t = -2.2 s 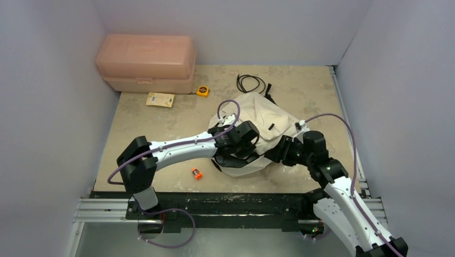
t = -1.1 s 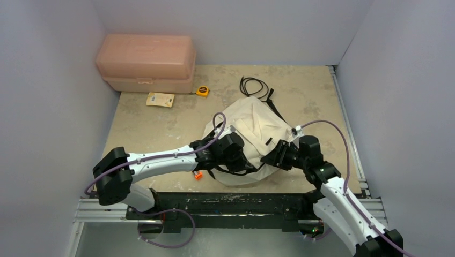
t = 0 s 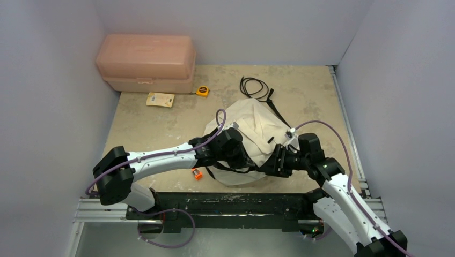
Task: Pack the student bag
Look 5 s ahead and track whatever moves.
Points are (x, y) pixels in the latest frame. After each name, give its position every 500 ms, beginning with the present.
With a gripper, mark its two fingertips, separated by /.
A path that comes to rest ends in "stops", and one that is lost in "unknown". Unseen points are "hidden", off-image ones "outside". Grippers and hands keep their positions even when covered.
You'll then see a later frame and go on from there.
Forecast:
robot's left gripper: (253, 164)/(254, 164) (255, 166)/(255, 166) (251, 168)/(260, 165) (254, 170)/(262, 167) (251, 166)/(255, 163) (256, 164)/(259, 161) (259, 164)/(262, 160) (256, 164)/(257, 163) (252, 166)/(253, 165) (242, 172)/(242, 172) (211, 164)/(211, 163)
robot's right gripper: (259, 169)/(265, 172) (256, 170)/(259, 172) (258, 172)/(258, 172) (257, 169)/(257, 169) (257, 168)/(257, 168) (257, 168)/(257, 168) (257, 167)/(257, 167) (256, 167)/(261, 168) (256, 165)/(264, 171) (262, 163)/(262, 163) (274, 153)/(274, 153)

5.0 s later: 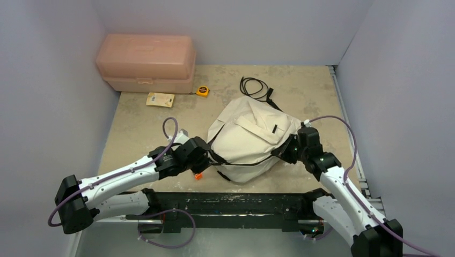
robot's left gripper: (211, 162)/(212, 162) (223, 160)/(223, 160) (225, 161)/(226, 160) (224, 162)/(224, 162) (222, 160)/(222, 159) (216, 158)/(216, 158) (202, 126)/(202, 126) (220, 147)/(220, 146) (216, 146)/(216, 146) (210, 141)/(210, 141) (215, 135)/(216, 135)
robot's right gripper: (274, 152)/(274, 152) (254, 138)/(267, 137) (232, 178)/(238, 168) (232, 168)/(234, 165) (227, 175)/(234, 163) (237, 163)/(237, 163) (241, 165)/(241, 165) (229, 179)/(244, 165) (213, 164)/(230, 151) (225, 162)/(225, 162) (229, 170)/(229, 170)

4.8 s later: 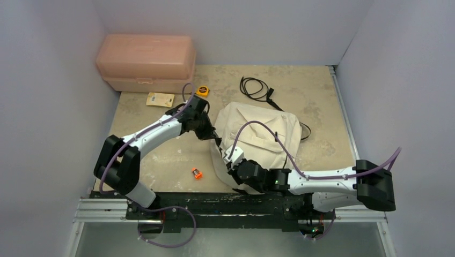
cream canvas backpack: (255, 146) (255, 148) (247, 157) stops
robot's left gripper: (216, 136)/(217, 136) (215, 135)/(216, 134) (208, 114)/(209, 114) (208, 157)/(223, 160) (211, 161)/(221, 167) (211, 156)/(212, 156) (211, 137)/(212, 137) (196, 173)/(207, 168) (206, 179)/(211, 176) stops
robot's right gripper: (228, 169)/(228, 169) (227, 172)/(227, 172) (225, 189)/(226, 187) (225, 189)/(227, 186) (227, 188)/(228, 186) (225, 188)/(226, 187) (221, 196)/(226, 188) (207, 172)/(221, 167) (209, 168)/(216, 171) (208, 167)/(214, 170) (206, 161)/(209, 163)

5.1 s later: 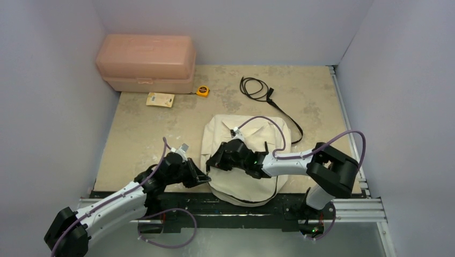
robot's left gripper: (209, 179)/(210, 179) (208, 183)/(211, 181) (210, 182)/(211, 182) (209, 181)/(210, 180) (207, 169)/(207, 168) (204, 169)/(211, 165) (219, 162)/(230, 159) (250, 163)/(258, 161) (252, 163)/(254, 162) (253, 161)/(255, 160) (236, 164)/(245, 162)
robot's right gripper: (207, 162)/(208, 163) (206, 165)/(208, 166) (209, 163)/(209, 163) (210, 148)/(210, 148) (213, 125)/(226, 122) (265, 134)/(276, 137) (264, 138)/(272, 140) (267, 144)/(267, 144) (249, 140)/(249, 140) (227, 125)/(227, 125) (230, 113)/(242, 113)

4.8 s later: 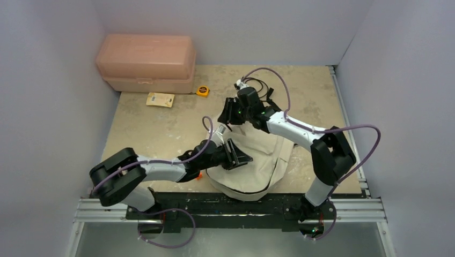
robot's left gripper: (246, 162)/(252, 159) (194, 158)/(209, 151) (184, 189)/(200, 179) (191, 177)/(205, 167) (236, 139)/(245, 134) (239, 143)/(241, 142) (239, 143)/(241, 142) (239, 143)/(241, 142) (233, 145)/(239, 143) (192, 172)/(206, 166) (187, 182)/(201, 175)
robot's right gripper: (220, 119)/(226, 120) (241, 136)/(254, 130) (245, 145)/(258, 139) (247, 152)/(253, 150) (245, 151)/(250, 150) (251, 138)/(260, 135) (256, 150)/(262, 143) (260, 142)/(266, 137) (260, 136)/(260, 136) stops

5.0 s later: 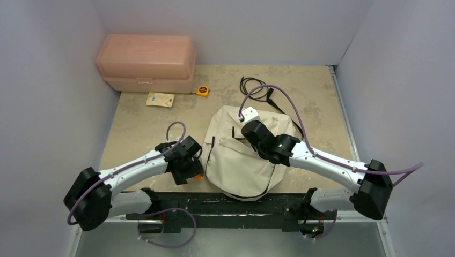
small orange pencil sharpener: (197, 173) hidden (187, 169) (188, 168) (193, 166) (214, 155) (236, 161) (231, 186) (231, 193) (234, 191) hidden
robot's left gripper: (187, 182)/(201, 175) (189, 178)/(202, 172) (178, 172)/(194, 162) (185, 170)/(192, 164) (184, 171)/(189, 167) (212, 154)/(216, 152) (246, 145)/(249, 142) (239, 149)/(250, 141) (207, 156)/(223, 151) (199, 175)/(214, 171) (196, 175)/(211, 170)
robot's right gripper: (257, 136)/(257, 136) (256, 136)/(256, 136) (256, 137)/(256, 137) (256, 137)/(256, 137) (256, 137)/(256, 137) (253, 139)/(253, 139) (252, 140)/(252, 140) (252, 139)/(252, 139) (247, 141)/(253, 139) (230, 163)/(247, 149) (225, 203)/(235, 190)

